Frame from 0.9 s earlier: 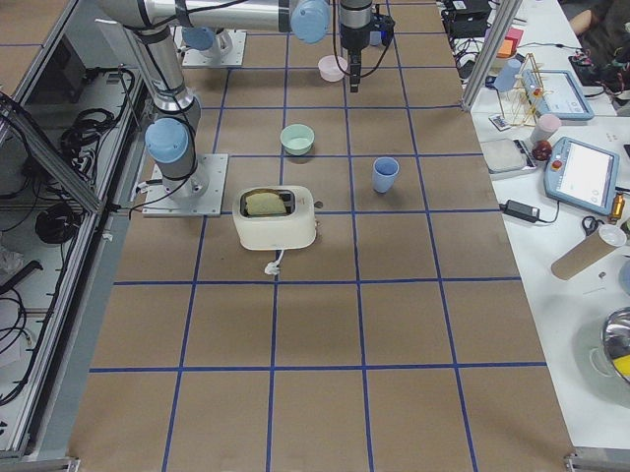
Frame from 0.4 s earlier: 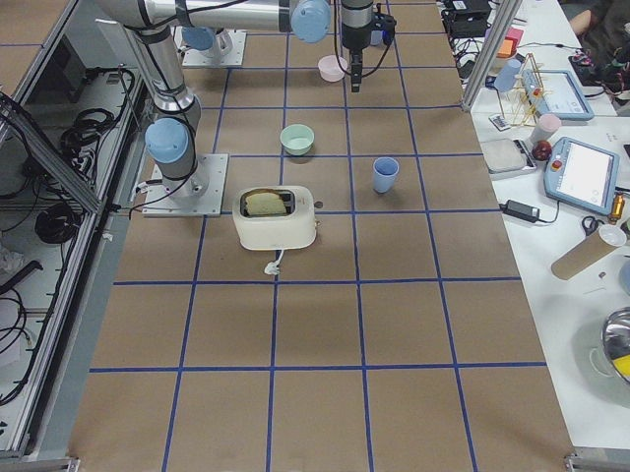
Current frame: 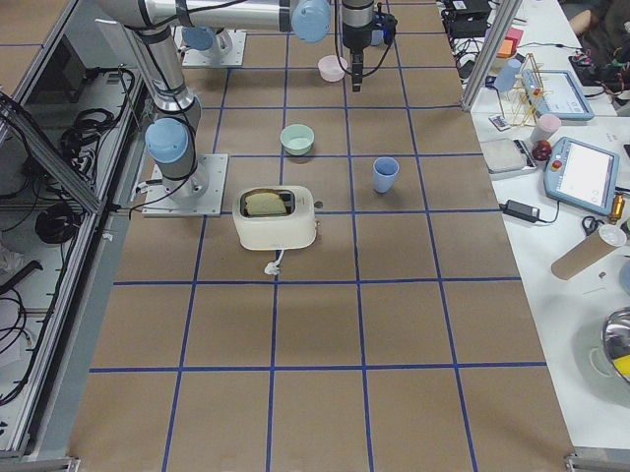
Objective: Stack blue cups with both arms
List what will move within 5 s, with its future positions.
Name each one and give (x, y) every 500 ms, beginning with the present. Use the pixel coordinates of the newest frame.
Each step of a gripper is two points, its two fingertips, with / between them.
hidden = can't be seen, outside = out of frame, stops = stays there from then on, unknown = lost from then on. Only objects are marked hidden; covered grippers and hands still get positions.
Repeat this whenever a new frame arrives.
blue cup: (374, 30) (374, 30) (374, 30) (374, 30) (374, 30) (374, 30) (366, 40) (350, 60) (333, 80) (326, 89) (320, 97)
right gripper: (356, 91)/(356, 86) (356, 91)/(356, 86) (356, 92)/(356, 86) (364, 104)/(364, 98) (377, 130)/(377, 123) (391, 155)/(390, 149) (397, 172)/(397, 165) (397, 178)/(396, 171) (397, 185)/(396, 177) stops
left gripper: outside outside outside outside outside (377, 29)/(377, 26) (368, 40)/(368, 36) (349, 61)/(350, 57) (331, 83)/(332, 79) (326, 90)/(326, 85) (322, 97)/(322, 91)

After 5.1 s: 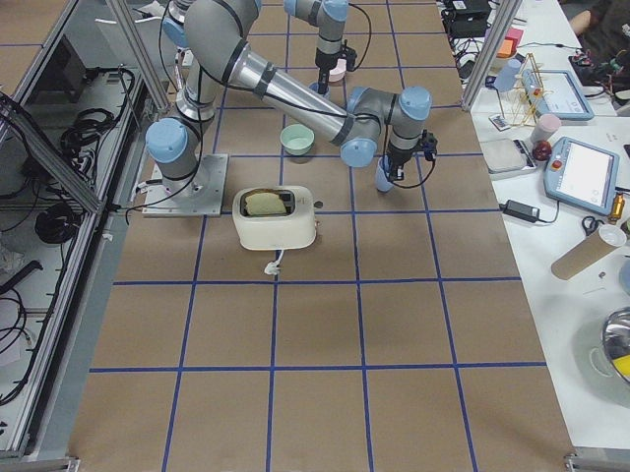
blue cup: (386, 174) (377, 145) (365, 113) (345, 78) (332, 68) (328, 71) (323, 75) (321, 79) (320, 84) stops
right gripper: (394, 181)/(393, 177) (384, 151)/(383, 148) (370, 119)/(369, 115) (347, 81)/(347, 77) (333, 71)/(333, 67) (328, 74)/(328, 70) (324, 77)/(324, 73) (325, 79)/(325, 74) (329, 79)/(329, 73) (333, 79)/(333, 73) (346, 77)/(345, 71)

